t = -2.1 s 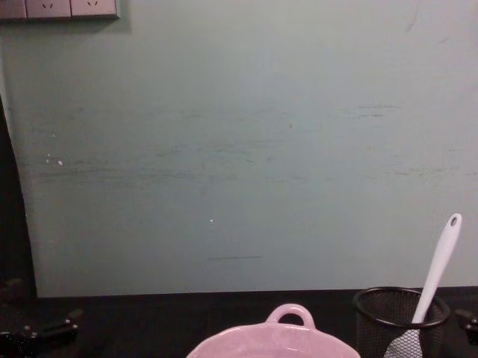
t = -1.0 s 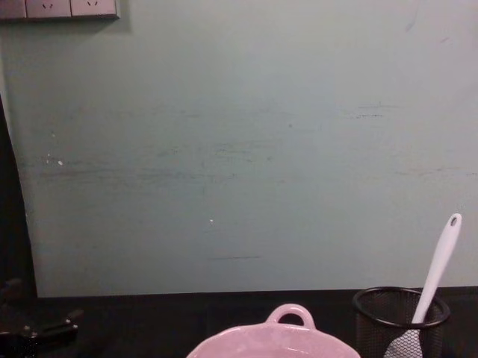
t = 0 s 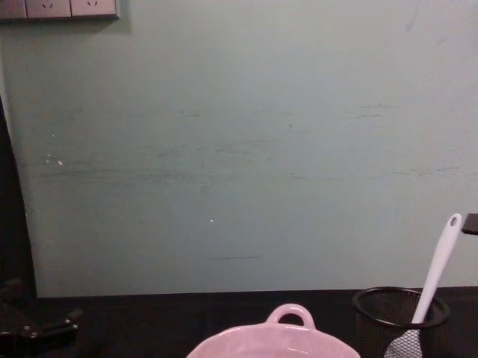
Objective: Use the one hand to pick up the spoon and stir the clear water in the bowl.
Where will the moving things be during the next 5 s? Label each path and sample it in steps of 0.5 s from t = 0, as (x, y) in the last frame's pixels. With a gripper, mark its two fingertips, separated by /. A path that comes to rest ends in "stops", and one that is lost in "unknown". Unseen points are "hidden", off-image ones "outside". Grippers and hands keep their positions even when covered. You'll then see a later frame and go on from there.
white silicone spatula: (424, 301) (424, 301) (424, 301) (423, 301) (421, 300) (428, 235) (388, 141) (332, 203) (287, 295) (246, 309) (235, 307)
robot's right gripper: (466, 225)/outside (427, 232)/(462, 262) (423, 235)/(458, 262) (430, 240)/(450, 256) (442, 247)/(447, 251) (451, 190)/(456, 192) (409, 62)/(413, 62) (306, 152)/(310, 151) (291, 241)/(296, 238) (241, 259)/(246, 256) (269, 234)/(275, 230)

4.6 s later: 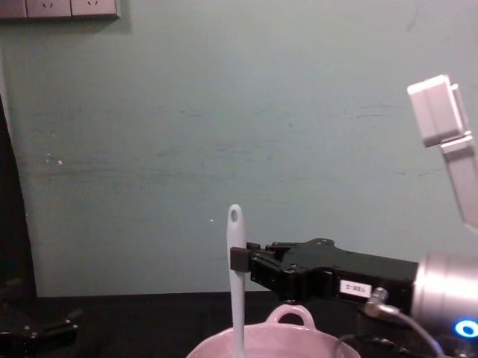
white silicone spatula: (238, 312) (235, 306) (232, 300) (229, 294) (281, 270) (287, 289) (256, 291) (259, 291) (287, 301) (265, 300) (261, 279)
robot's right gripper: (236, 256)/(241, 252) (277, 234)/(283, 230) (295, 252)/(300, 249) (231, 241)/(238, 238) (279, 218)/(285, 215) (303, 242)/(309, 238) (240, 241)/(246, 238) (275, 221)/(281, 218) (302, 237)/(308, 234) (237, 255)/(244, 252) (260, 230)/(266, 228)

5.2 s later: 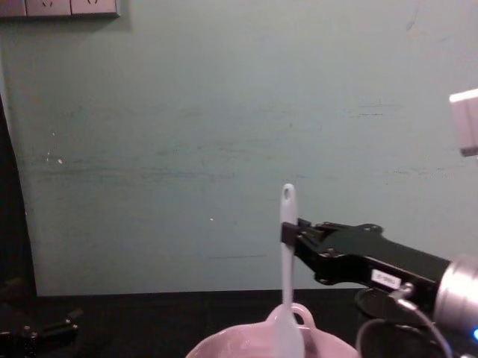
white silicone spatula: (288, 278) (296, 306) (232, 300) (273, 282) (305, 295) (244, 300) (253, 283) (297, 286) (271, 306) (236, 295) (282, 287)
robot's right gripper: (286, 230)/(292, 227) (295, 254)/(301, 250) (234, 245)/(241, 242) (273, 233)/(280, 230) (303, 245)/(310, 242) (240, 248)/(247, 245) (248, 235)/(255, 232) (302, 233)/(308, 230) (259, 258)/(266, 255) (234, 236)/(241, 233) (290, 226)/(297, 224)

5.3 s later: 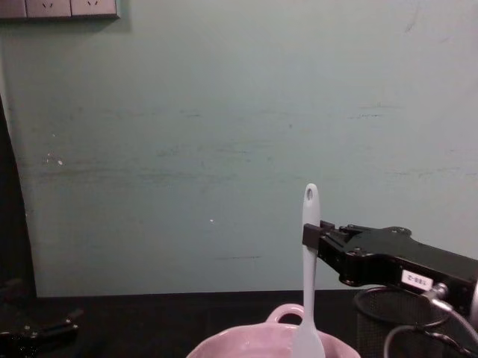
white silicone spatula: (309, 283) (258, 309) (238, 287) (277, 285) (266, 300) (255, 296) (280, 279) (317, 251) (381, 199) (423, 225) (416, 271)
robot's right gripper: (308, 232)/(315, 230) (257, 256)/(264, 253) (229, 235)/(236, 232) (286, 229)/(293, 226) (274, 257)/(280, 254) (234, 239)/(241, 236) (284, 229)/(291, 227) (325, 197)/(332, 197) (411, 122)/(416, 126) (458, 159)/(462, 162) (437, 214)/(442, 217)

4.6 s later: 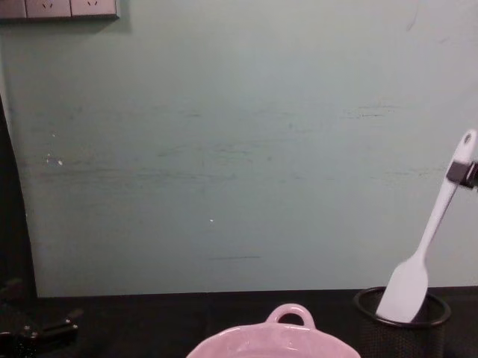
white silicone spatula: (429, 234) (413, 280) (412, 294) (410, 298) (408, 294) (405, 292) (405, 293) (408, 297) stops
robot's right gripper: (453, 174)/(458, 177) (435, 220)/(440, 223) (431, 237)/(436, 240) (428, 242)/(432, 245) (426, 238)/(431, 240) (424, 235)/(428, 237) (423, 238)/(427, 241) (412, 233)/(431, 242) (404, 229)/(437, 246) (418, 262)/(461, 247) outside

